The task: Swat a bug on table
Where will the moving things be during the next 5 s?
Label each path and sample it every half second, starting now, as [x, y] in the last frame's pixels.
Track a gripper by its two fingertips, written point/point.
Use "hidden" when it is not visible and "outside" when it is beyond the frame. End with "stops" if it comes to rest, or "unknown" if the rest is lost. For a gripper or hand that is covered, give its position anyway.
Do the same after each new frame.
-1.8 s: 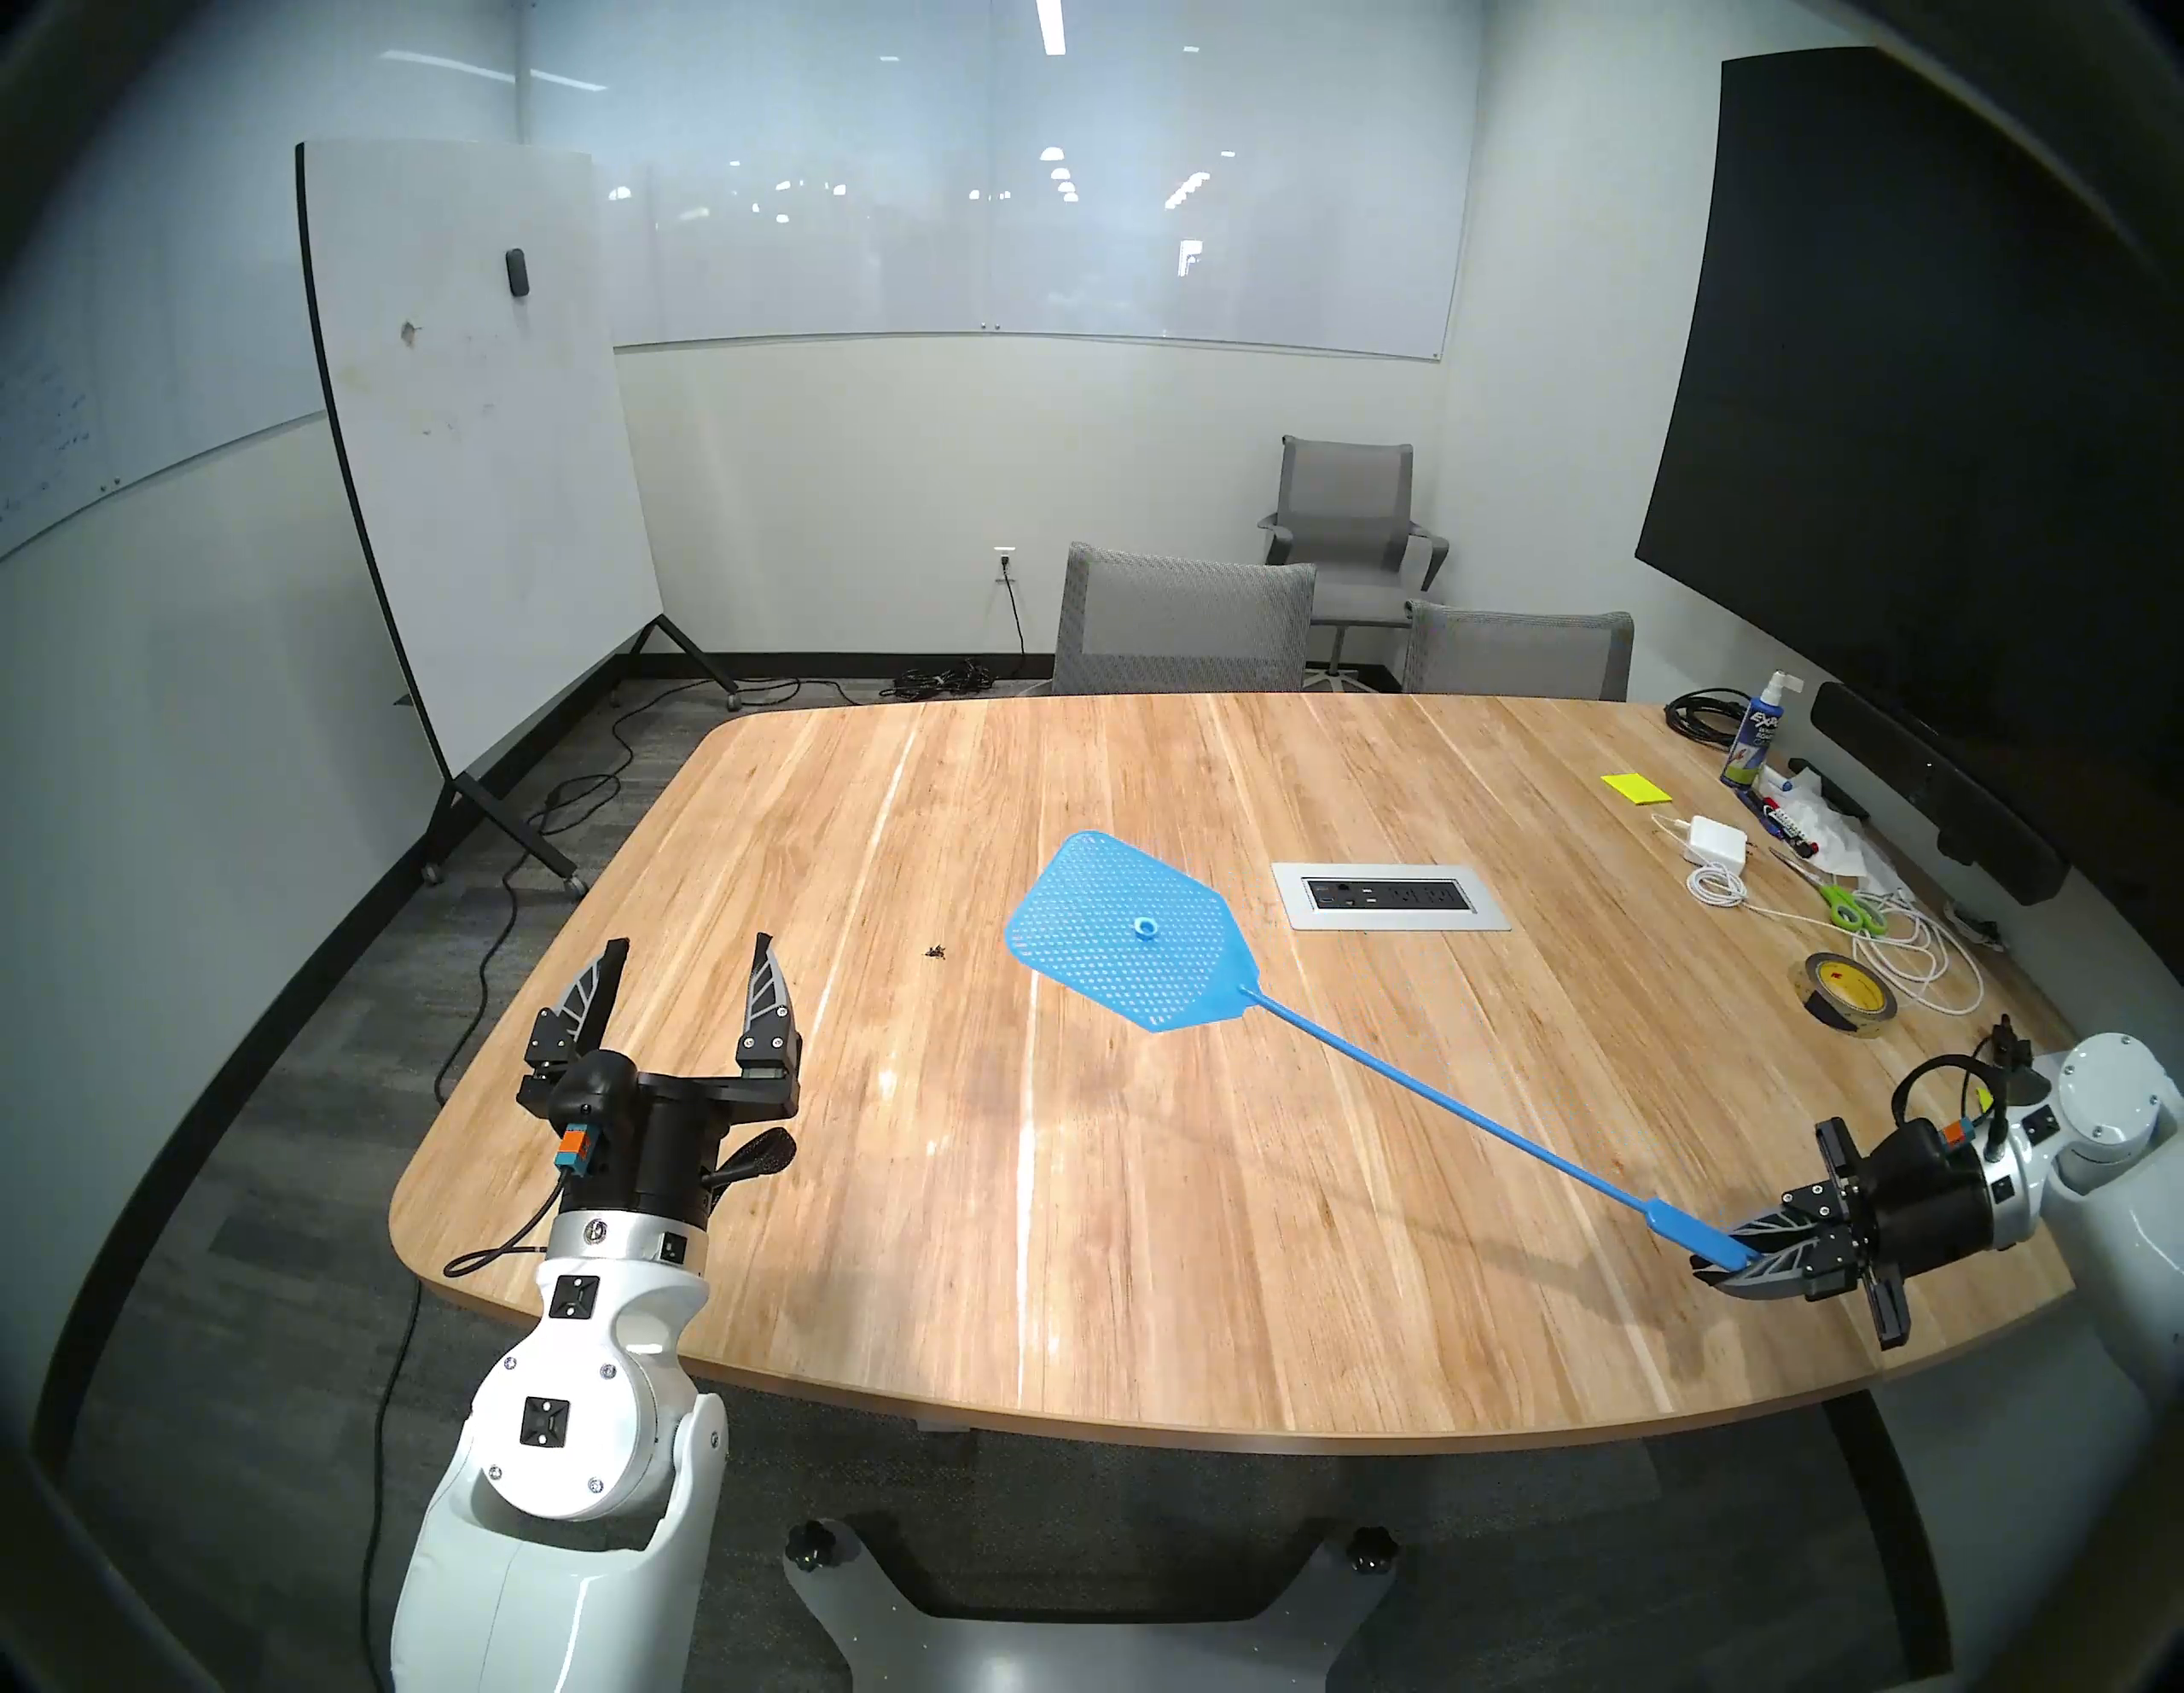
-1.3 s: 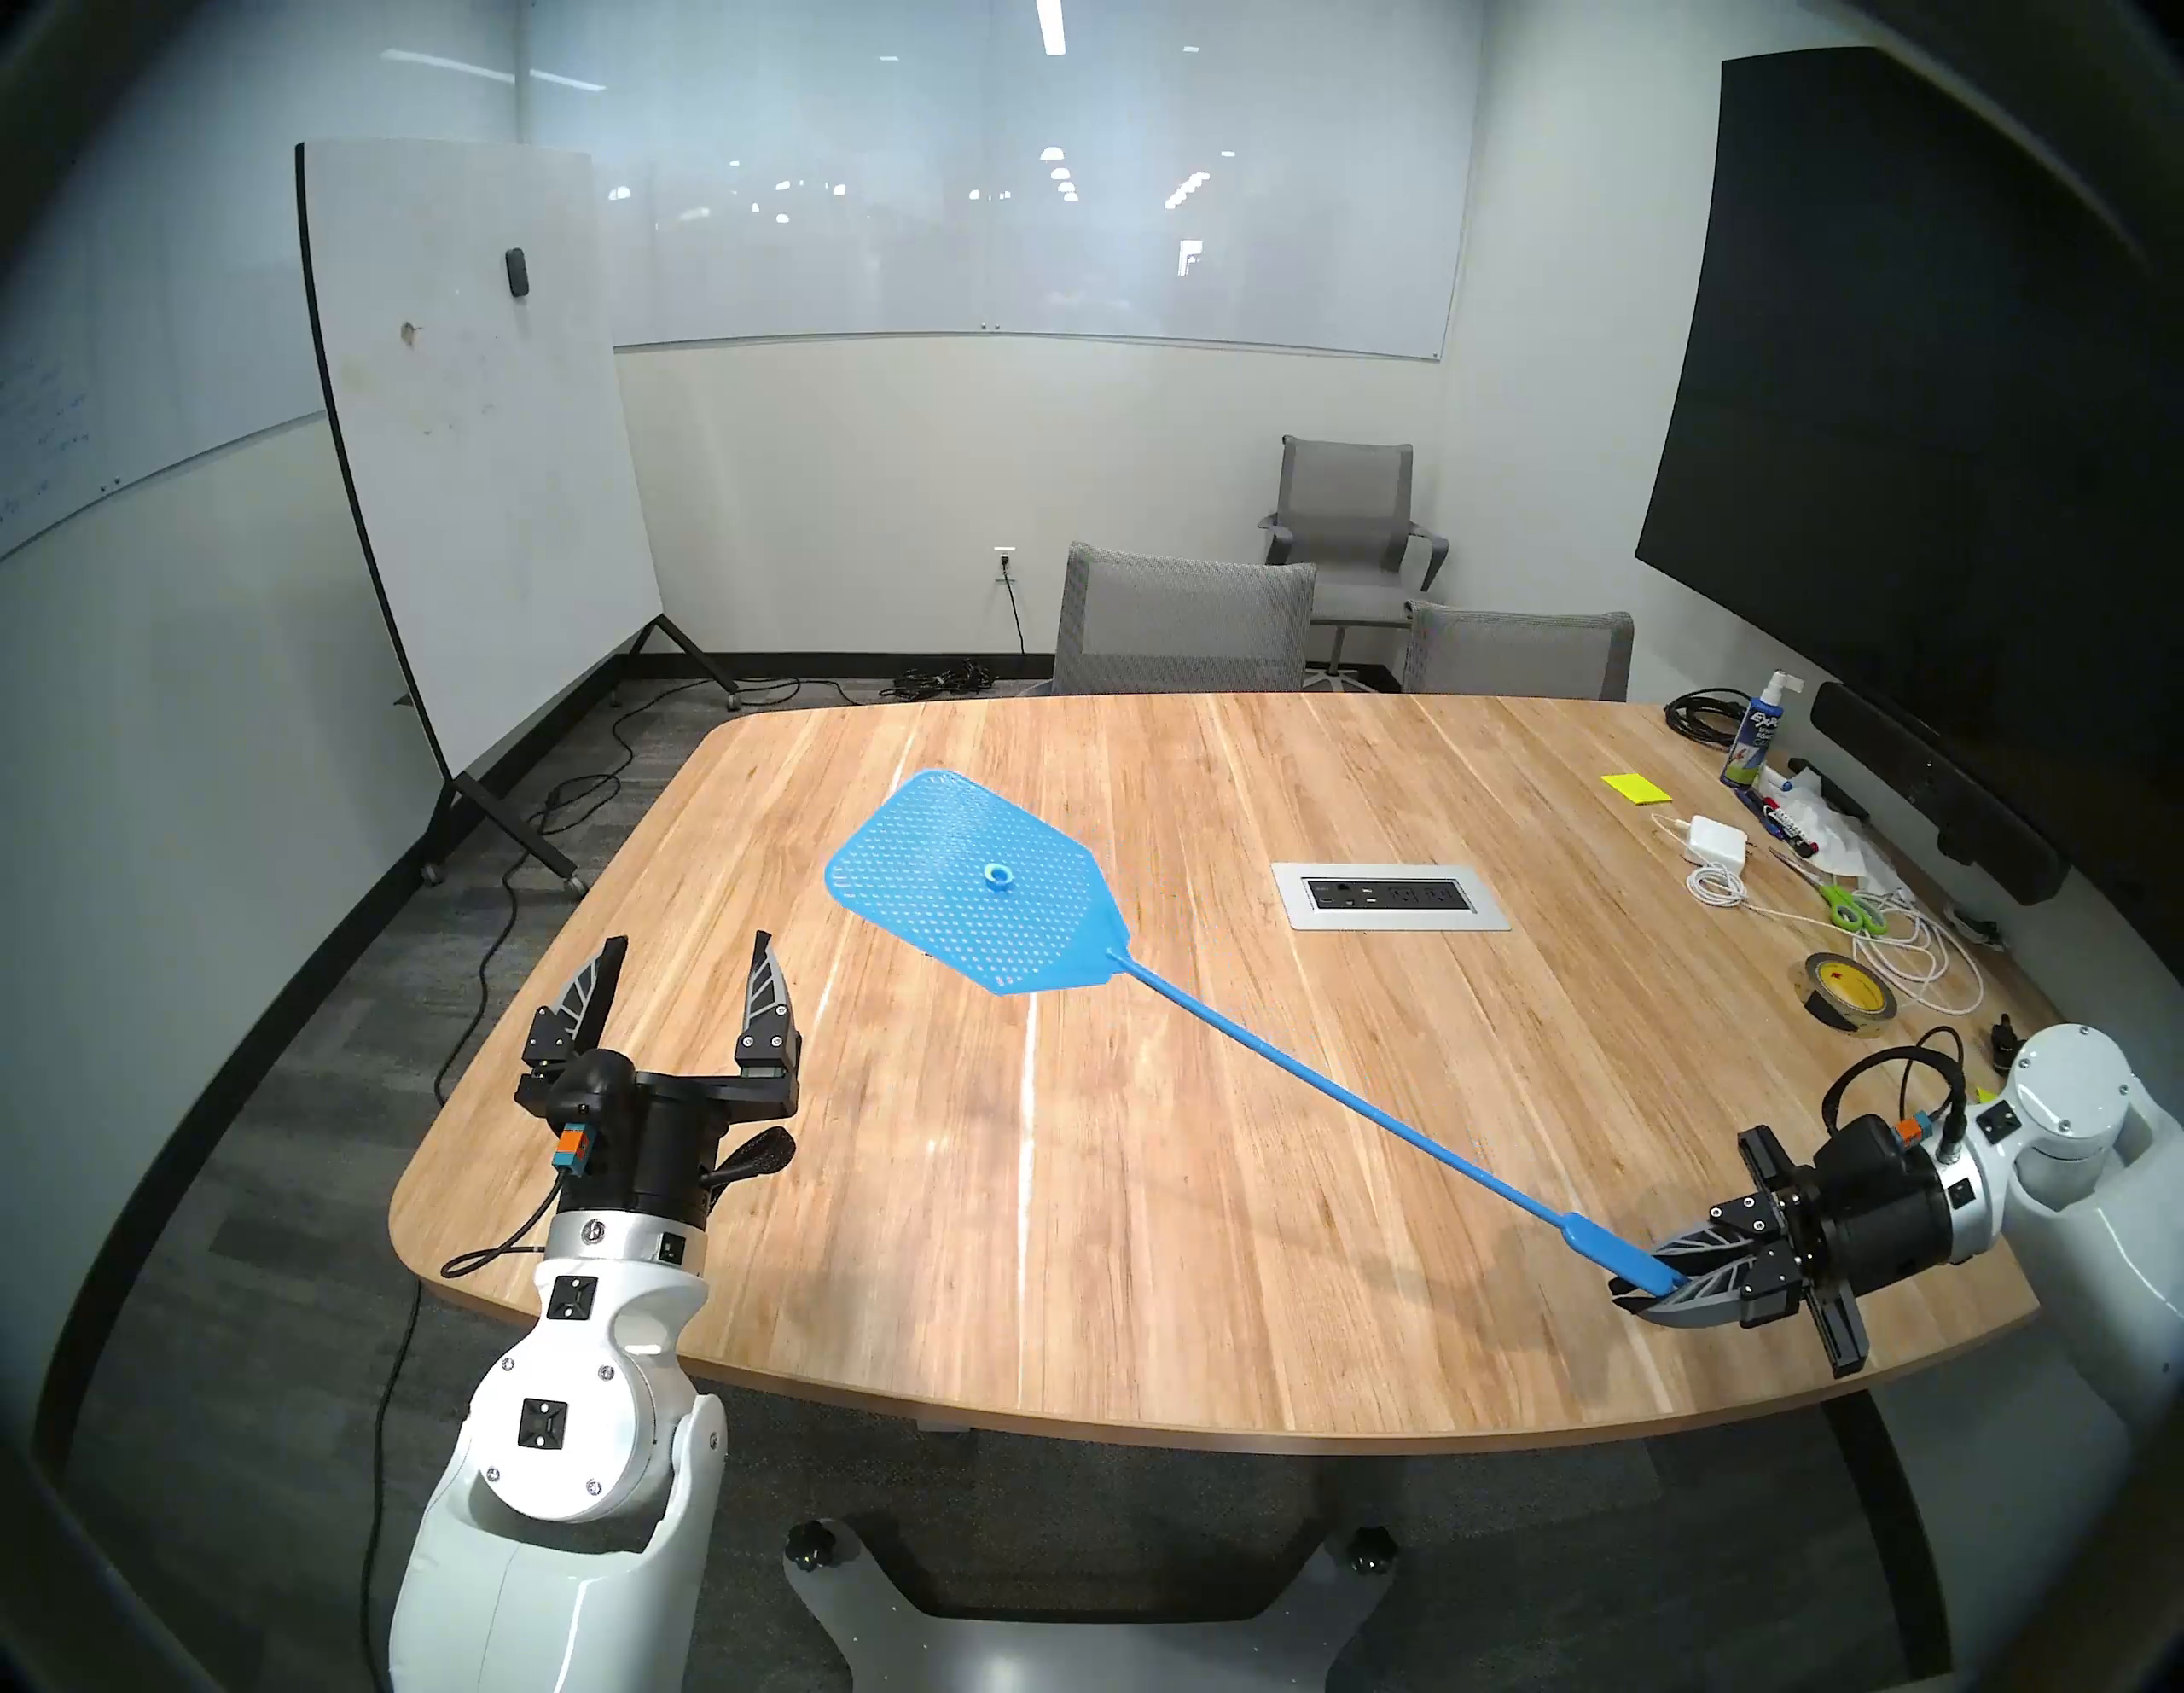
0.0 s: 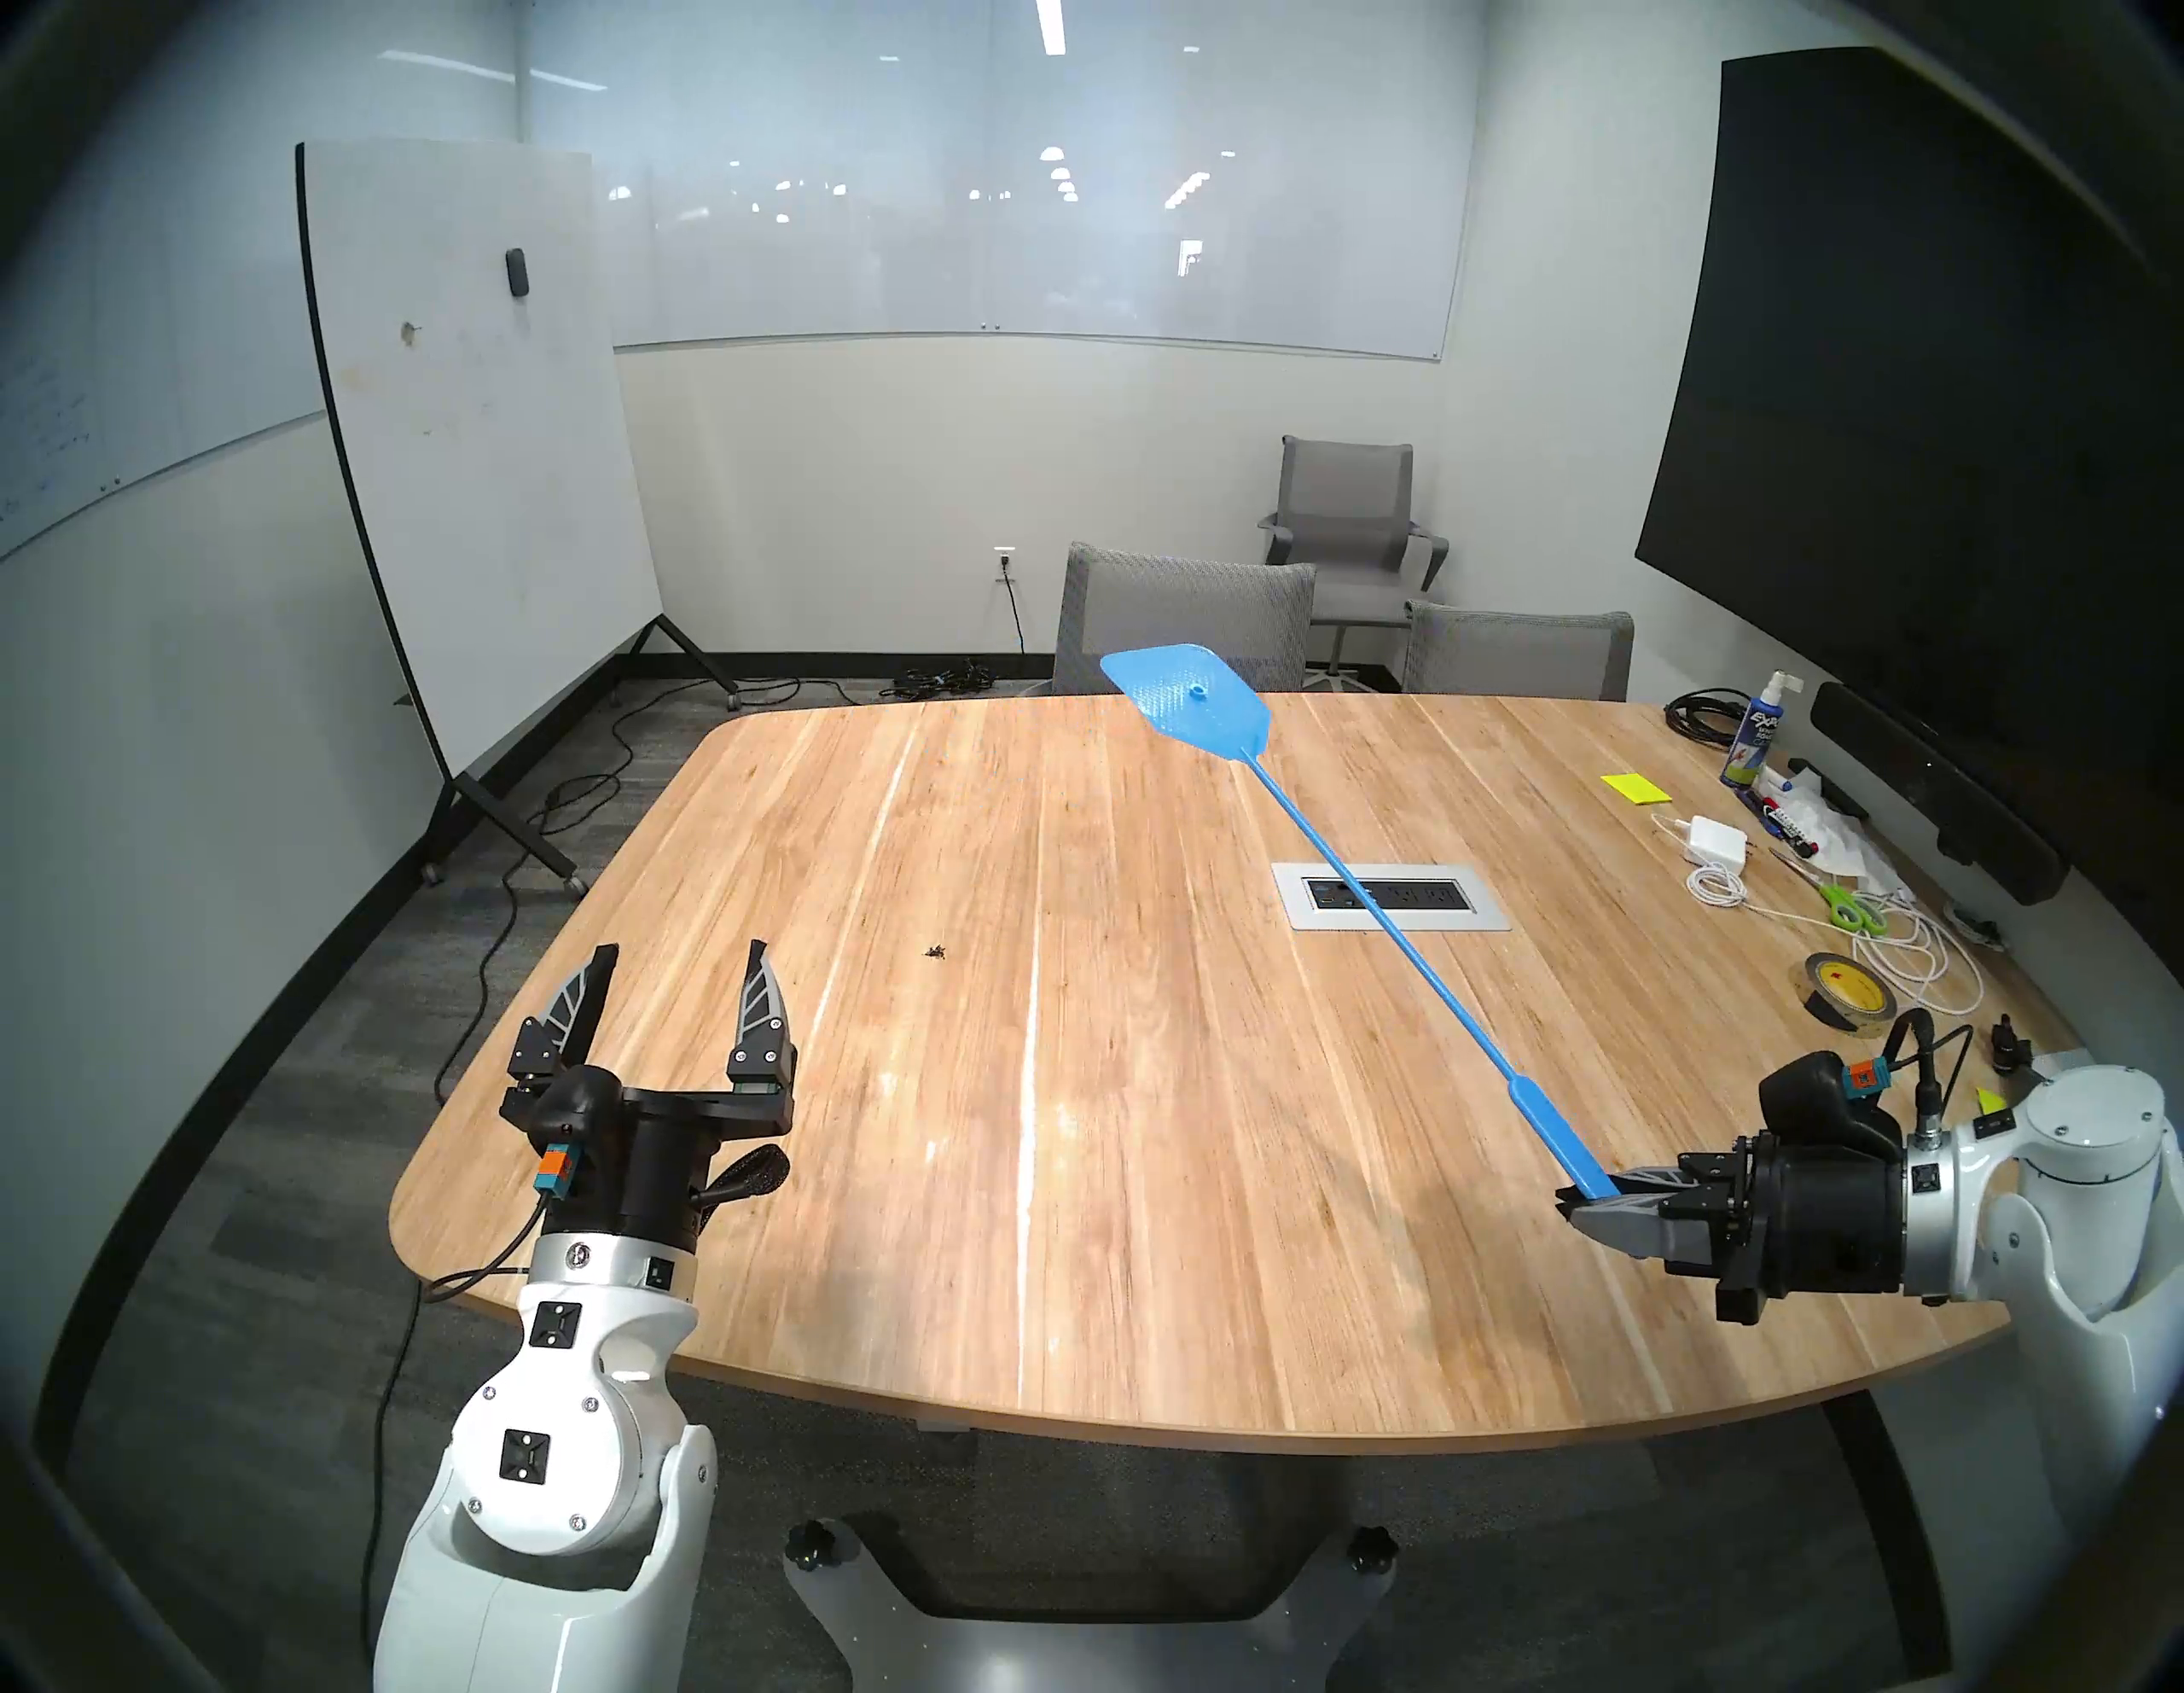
blue fly swatter: [1331, 857] [1326, 882] [1331, 887] [1322, 905] [1280, 923] [1246, 951] [1195, 964] [1140, 962] [1109, 942] [1085, 952] [1075, 940]
robot's right gripper: [1571, 1205]/[1565, 1215] [1512, 1232]/[1502, 1240] [1505, 1231]/[1495, 1239] [1494, 1241]/[1484, 1248] [1481, 1262]/[1474, 1271] [1491, 1242]/[1485, 1252] [1455, 1212]/[1449, 1223] [1395, 1206]/[1389, 1217] [1350, 1177]/[1344, 1187] [1329, 1169]/[1323, 1179] [1319, 1150]/[1313, 1160]

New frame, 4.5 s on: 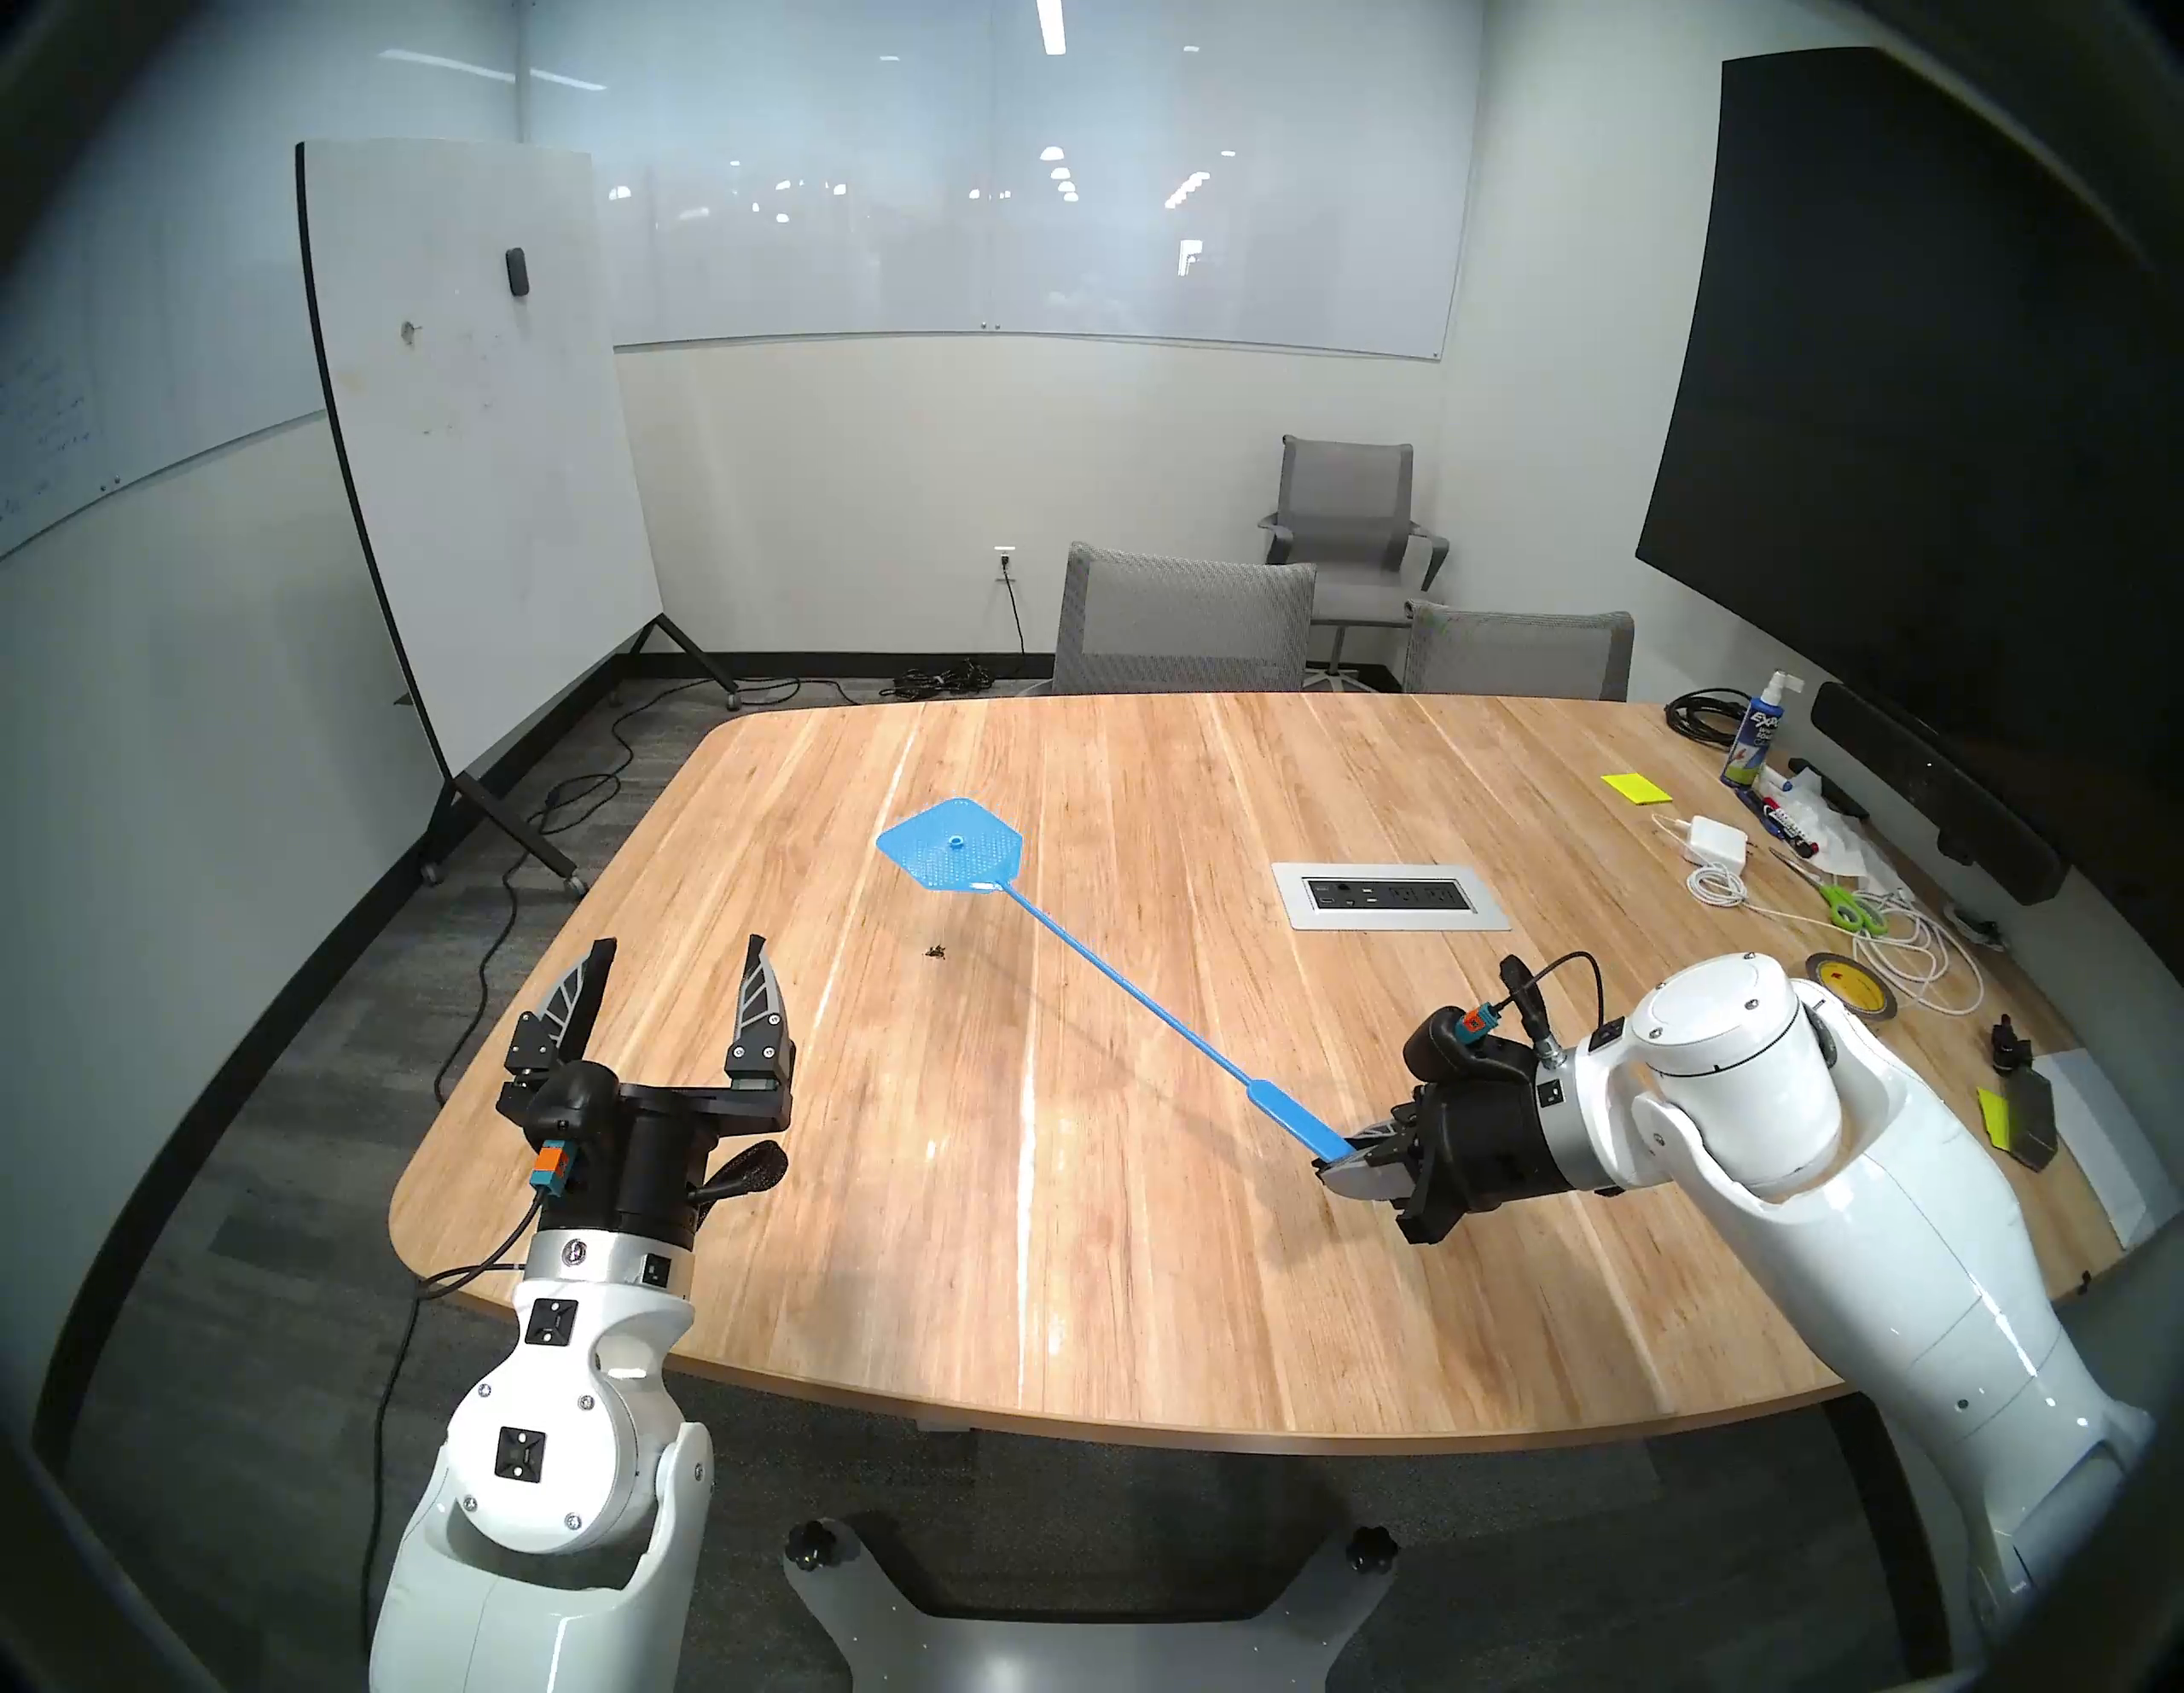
blue fly swatter: [1085, 952] [1075, 940] [1065, 939] [1066, 923] [1068, 887] [1058, 860] [1058, 825] [1057, 894] [1052, 985] [1039, 1026] [1034, 1014]
robot's right gripper: [1329, 1169]/[1323, 1179] [1319, 1150]/[1313, 1160] [1308, 1145]/[1302, 1155] [1277, 1118]/[1270, 1127] [1278, 1064]/[1271, 1072] [1275, 1028]/[1268, 1036] [1285, 985]/[1279, 993] [1280, 1041]/[1274, 1050] [1268, 1108]/[1263, 1117] [1278, 1163]/[1273, 1171] [1293, 1171]/[1290, 1179]

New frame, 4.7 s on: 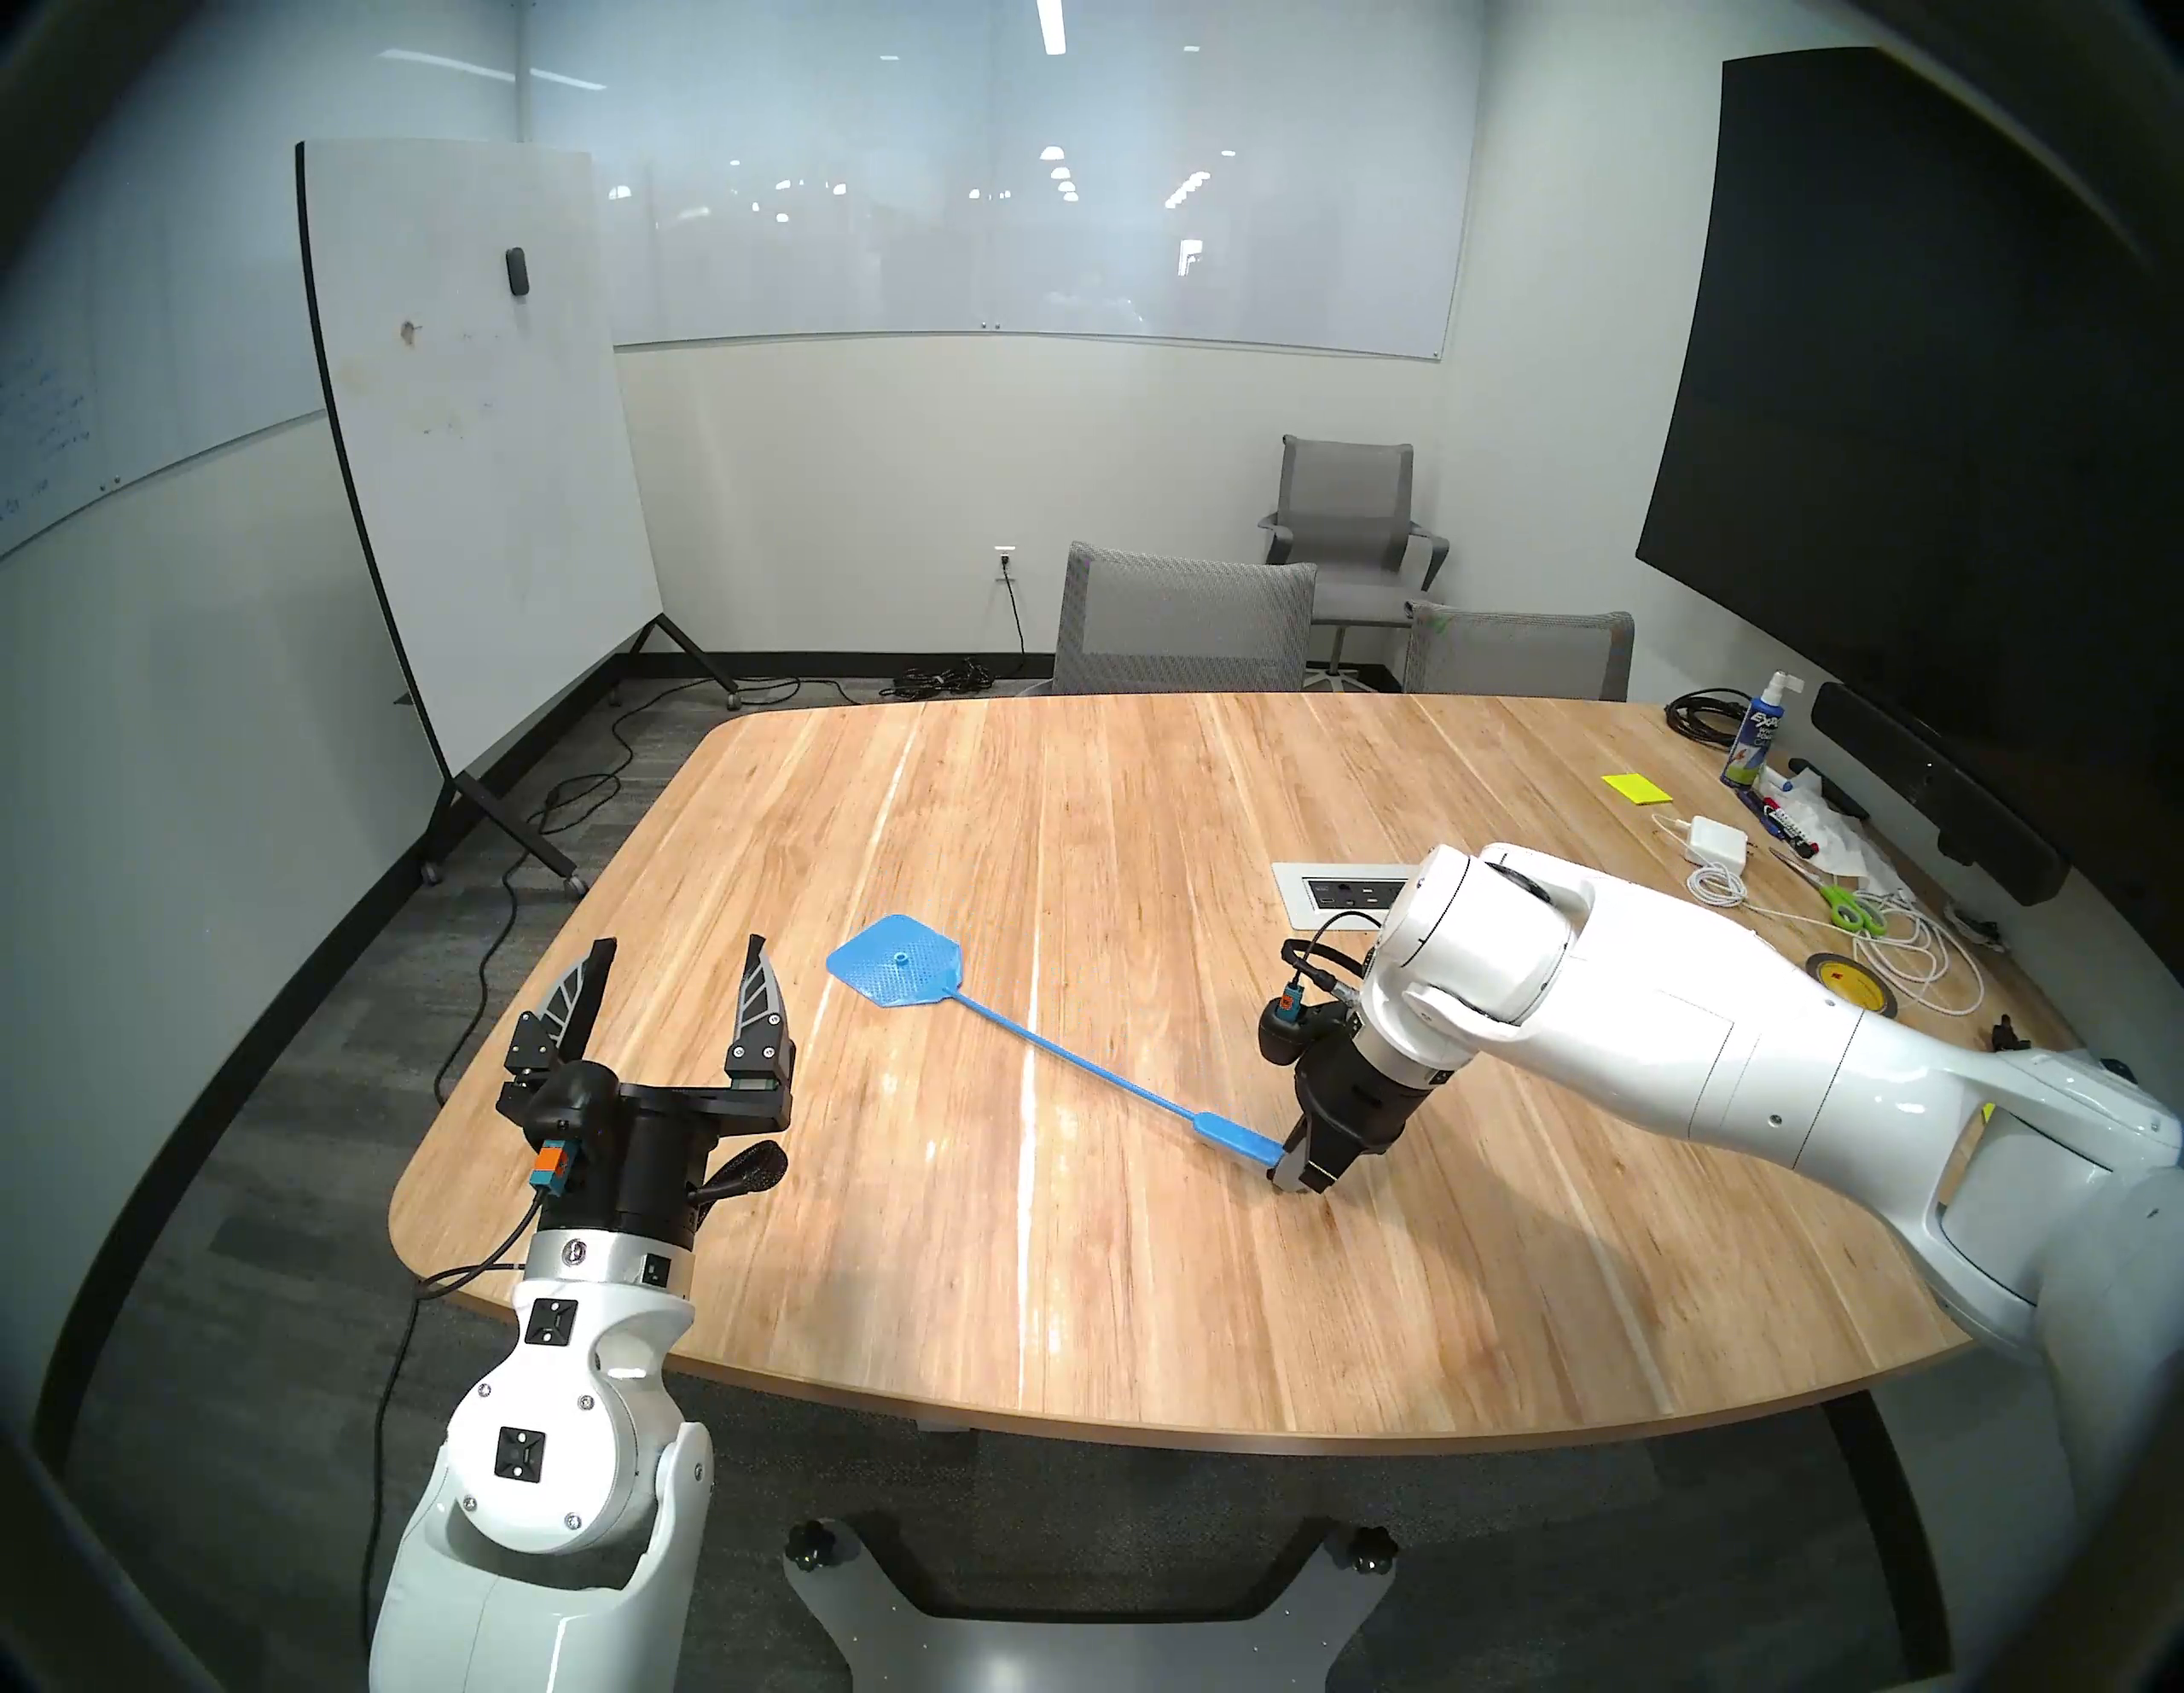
blue fly swatter: [1034, 1038] [1034, 993] [1039, 950] [1071, 973] [1095, 1018] [1079, 1005] [1063, 992] [1135, 1024] [1150, 1076] [1126, 1064] [1116, 1013]
small dark bug: hidden hidden [925, 976] [925, 976] hidden hidden [915, 997] [915, 997] [905, 1004] hidden [877, 1011]
robot's right gripper: [1287, 1179]/[1283, 1187] [1283, 1133]/[1279, 1141] [1277, 1064]/[1273, 1071] [1323, 1086]/[1319, 1093] [1380, 1184]/[1378, 1192] [1377, 1221]/[1374, 1229] [1347, 1138]/[1344, 1146] [1408, 1149]/[1406, 1156] [1435, 1223]/[1433, 1231] [1405, 1189]/[1404, 1197] [1396, 1103]/[1394, 1111]

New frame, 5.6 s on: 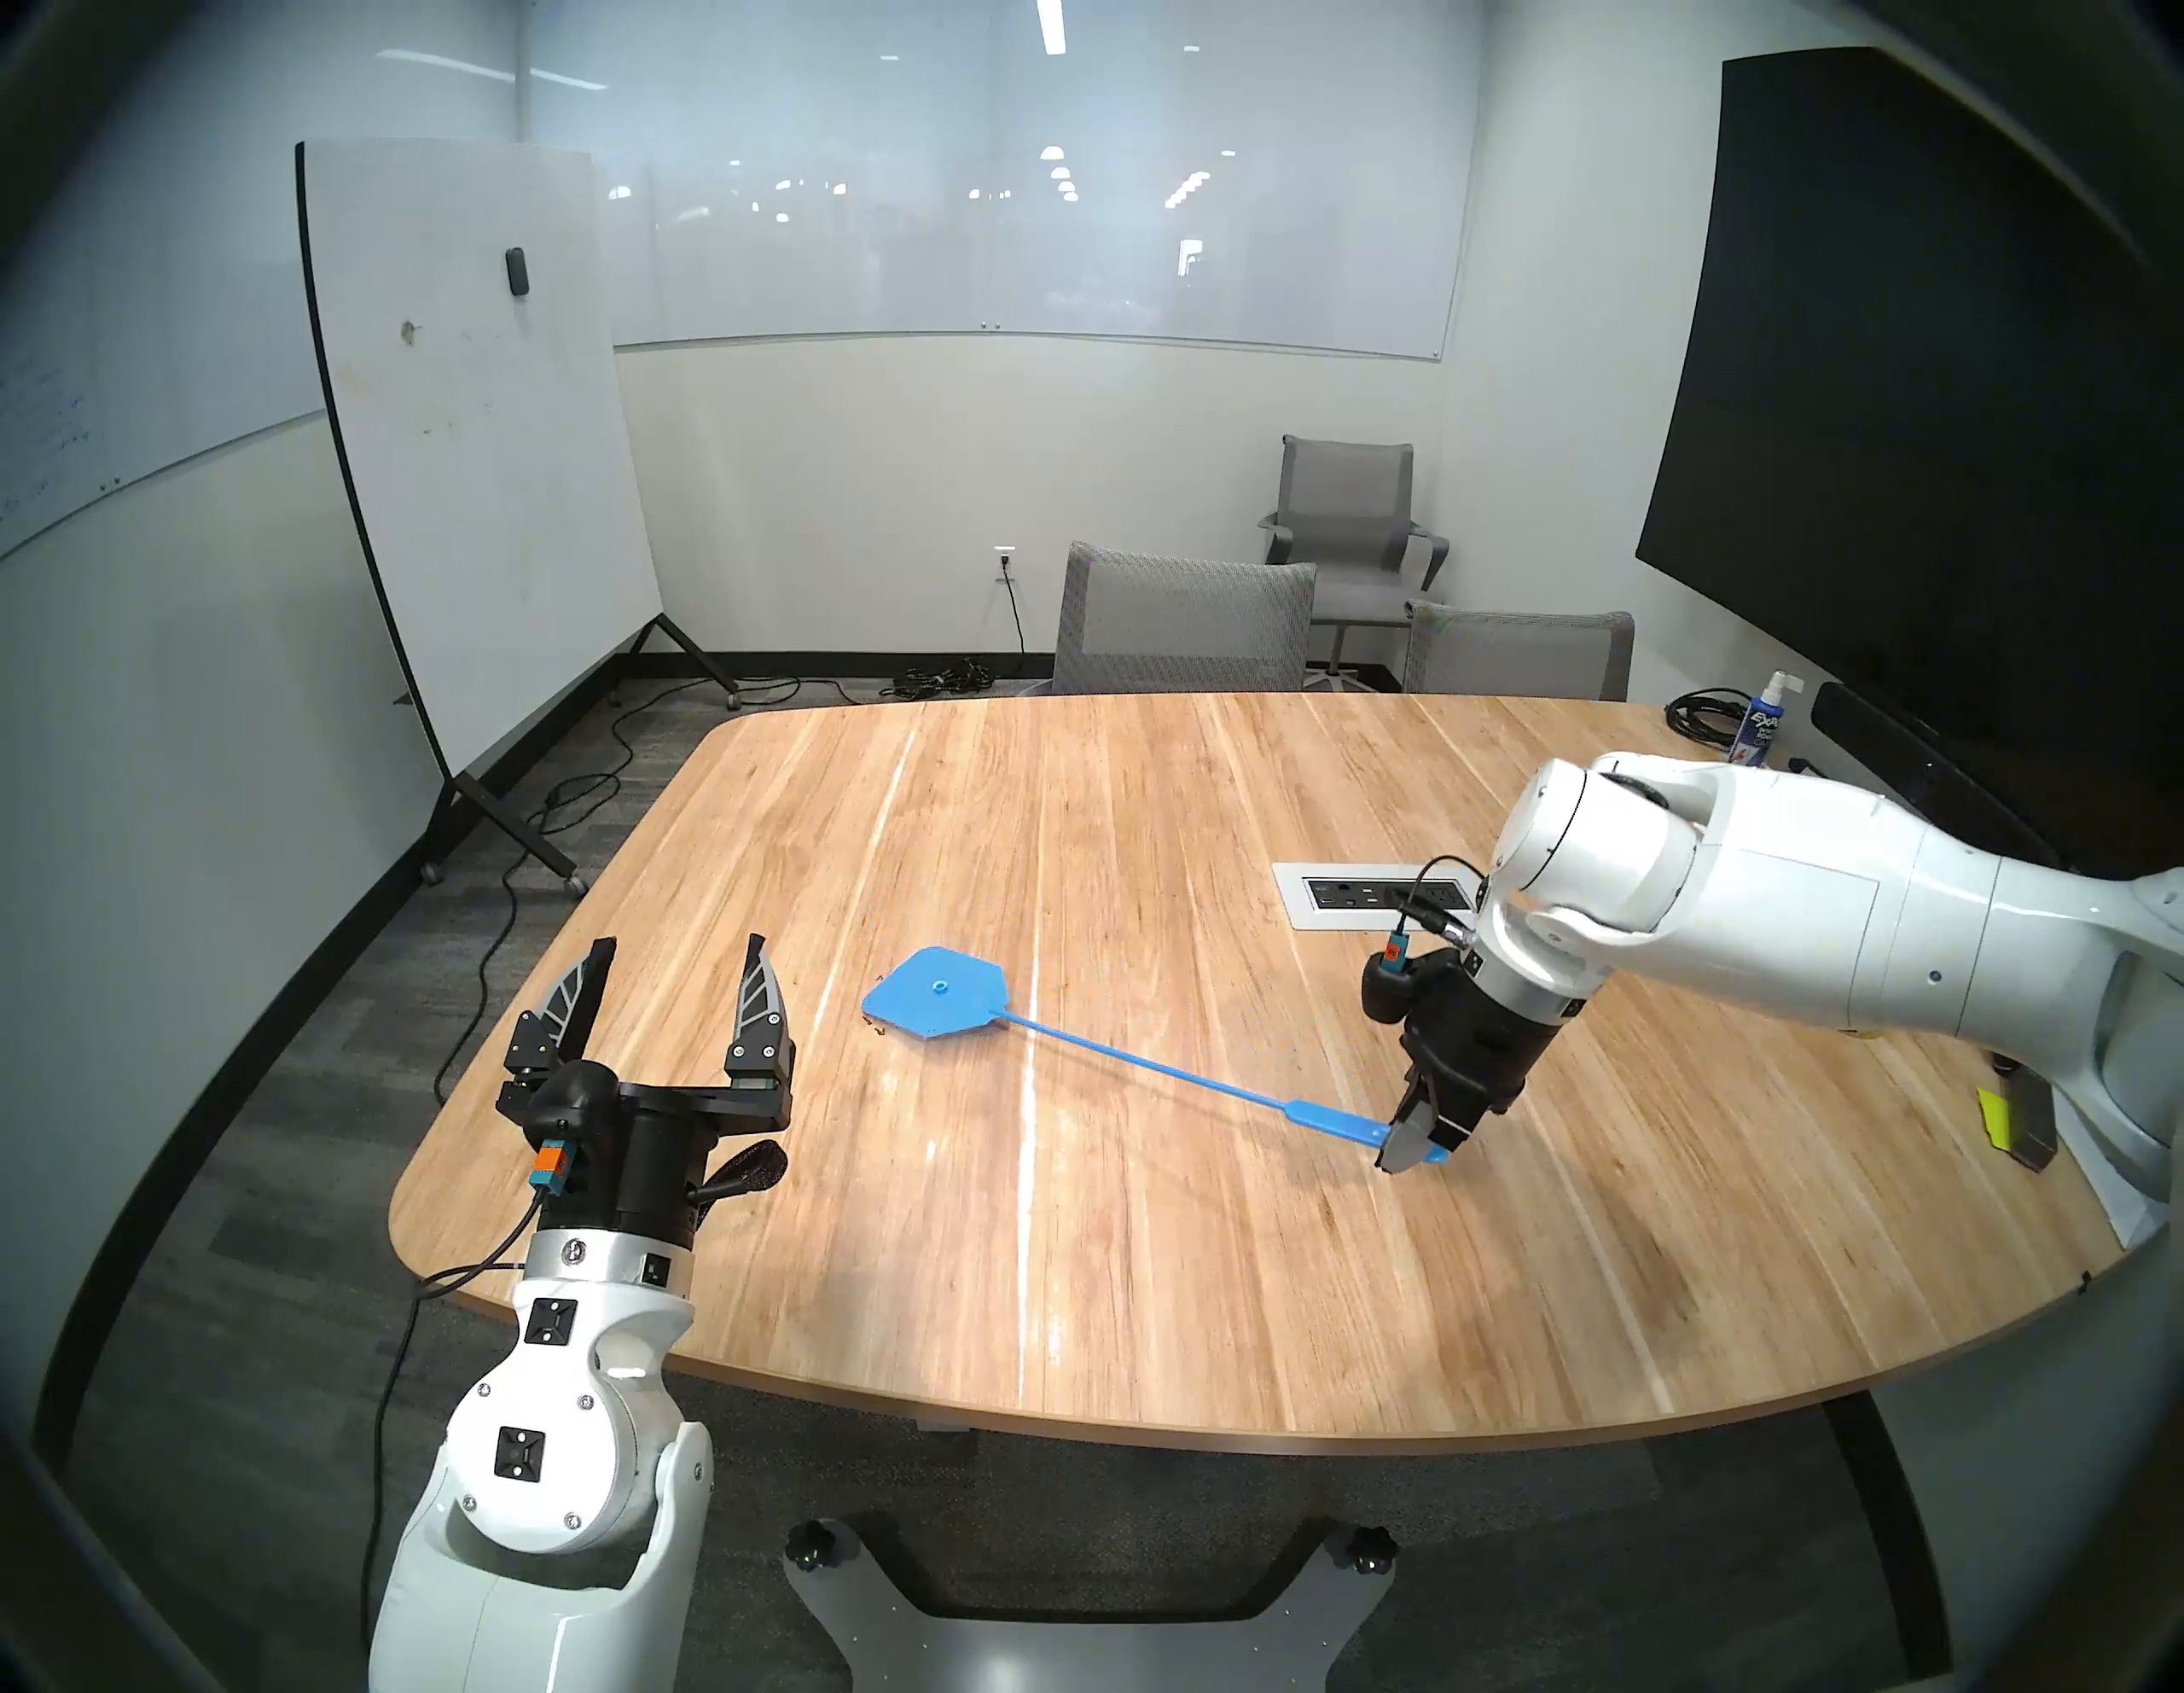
blue fly swatter: [1116, 1055] [1118, 1116] [1097, 1091] [1094, 992] [1123, 1075] [1128, 1119] [1108, 1054] [1089, 998] [1096, 1063] [1103, 1128] [1126, 1114]
robot's right gripper: [1391, 1159]/[1390, 1166] [1430, 1264]/[1429, 1272] [1382, 1211]/[1381, 1219] [1382, 1111]/[1380, 1118] [1402, 1205]/[1400, 1212] [1424, 1257]/[1423, 1265] [1369, 1212]/[1368, 1220] [1365, 1162]/[1363, 1169] [1380, 1233]/[1378, 1240] [1427, 1268]/[1427, 1277] [1371, 1215]/[1370, 1223]

